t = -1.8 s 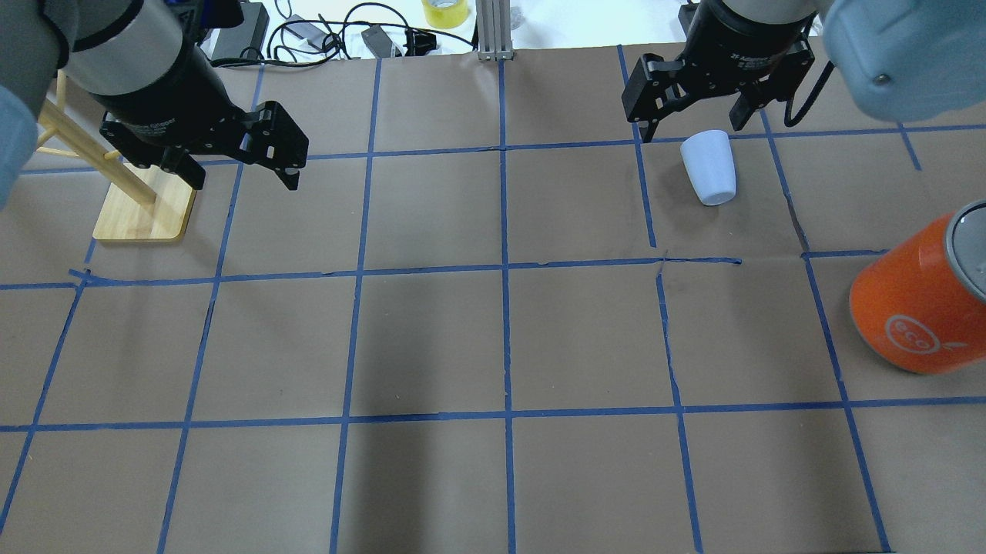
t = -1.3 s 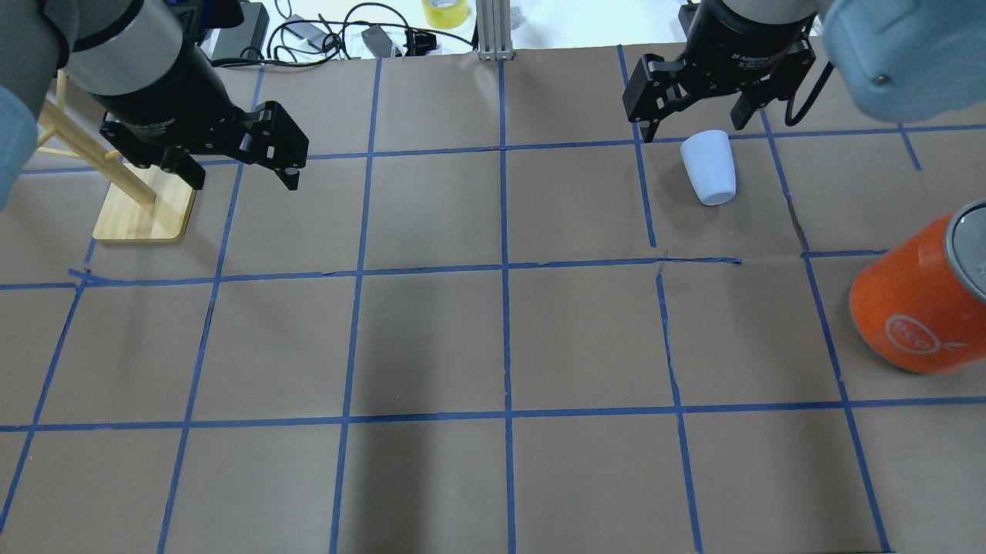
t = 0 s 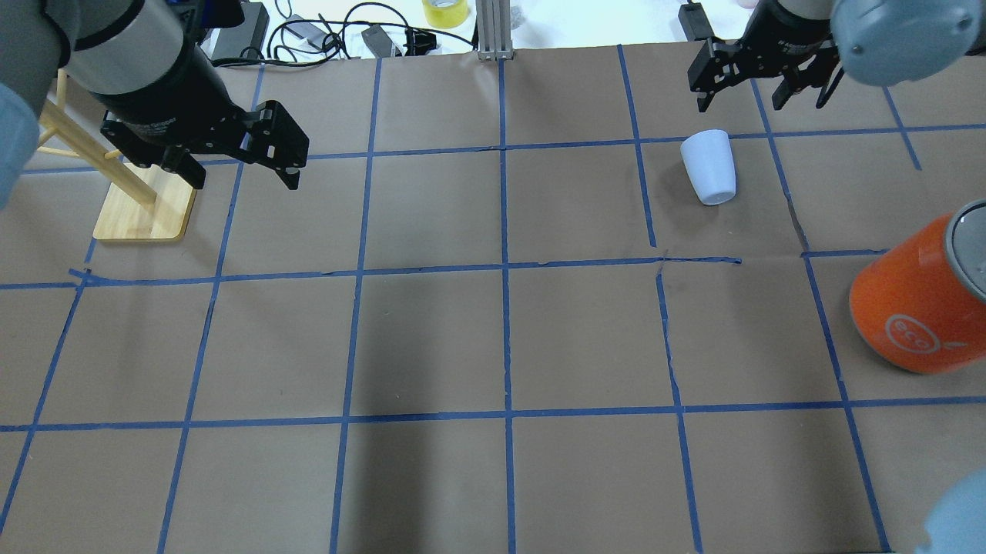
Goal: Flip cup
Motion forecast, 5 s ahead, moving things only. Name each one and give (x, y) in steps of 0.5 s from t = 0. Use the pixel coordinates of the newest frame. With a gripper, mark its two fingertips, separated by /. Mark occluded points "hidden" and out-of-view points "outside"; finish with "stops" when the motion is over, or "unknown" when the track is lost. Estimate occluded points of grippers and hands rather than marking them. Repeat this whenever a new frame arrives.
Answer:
pale blue cup: (709, 166) (709, 166) (709, 166) (695, 164) (625, 159) (519, 177) (482, 208) (477, 223) stops
robot's right gripper: (703, 107)/(771, 105) (690, 136)/(743, 129) (685, 164)/(733, 158) (677, 165)/(717, 159) (595, 166)/(629, 145) (500, 197)/(518, 159) (472, 226)/(470, 184) (469, 243)/(463, 203) (470, 252)/(463, 204) (465, 233)/(460, 180) (475, 206)/(488, 145)

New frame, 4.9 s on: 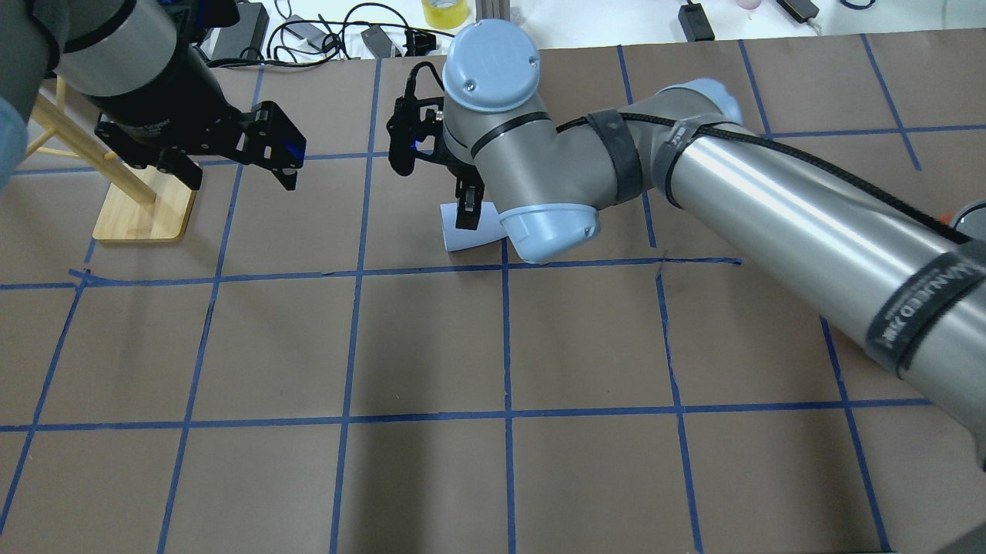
pale blue cup: (475, 225) (475, 225) (475, 225) (475, 225) (475, 225) (475, 225) (475, 225) (475, 225) (475, 224) (477, 216) (469, 196)
robot's left gripper: (204, 182)/(290, 181) (194, 185)/(281, 187) (208, 192)/(286, 182) (281, 193)/(335, 167) (352, 204)/(390, 174) (396, 206)/(425, 172) (436, 215)/(461, 179) (448, 222)/(470, 186) (456, 223)/(478, 188) (471, 200)/(474, 194) (469, 173)/(470, 171)
robot's right gripper: (467, 212)/(474, 152) (534, 192)/(564, 131) (655, 178)/(717, 129) (702, 179)/(787, 152) (710, 168)/(801, 153) (700, 132)/(788, 125) (695, 124)/(780, 118) (694, 123)/(780, 116) (691, 124)/(777, 118) (689, 127)/(775, 121) (682, 138)/(769, 131)

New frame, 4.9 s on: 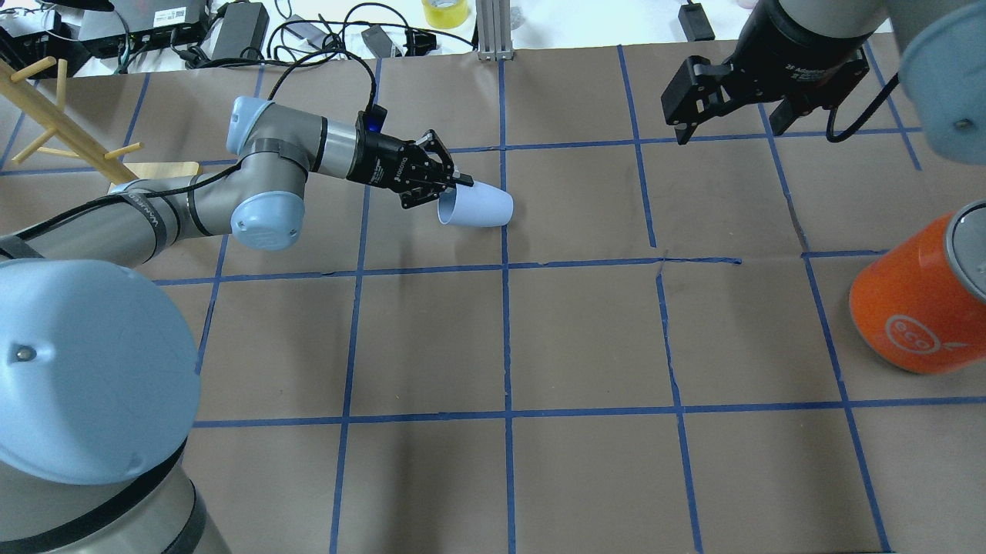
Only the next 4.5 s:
pale blue cup: (475, 205) (452, 172) (411, 161) (313, 151) (289, 157) (284, 175) stops
robot's left gripper: (470, 184)/(472, 182) (455, 149)/(456, 146) (405, 141)/(407, 140) (331, 140)/(334, 140) (301, 157)/(303, 157) (299, 171)/(302, 172) (290, 168)/(313, 172) (262, 149)/(309, 156) (234, 142)/(294, 149) (217, 154)/(287, 163)
robot's right gripper: (683, 135)/(770, 128) (682, 142)/(769, 134) (681, 145)/(768, 137) (679, 149)/(766, 141) (679, 148)/(765, 140) (679, 147)/(765, 139) (679, 147)/(765, 139) (682, 148)/(768, 140) (681, 137)/(768, 129) (681, 112)/(767, 105)

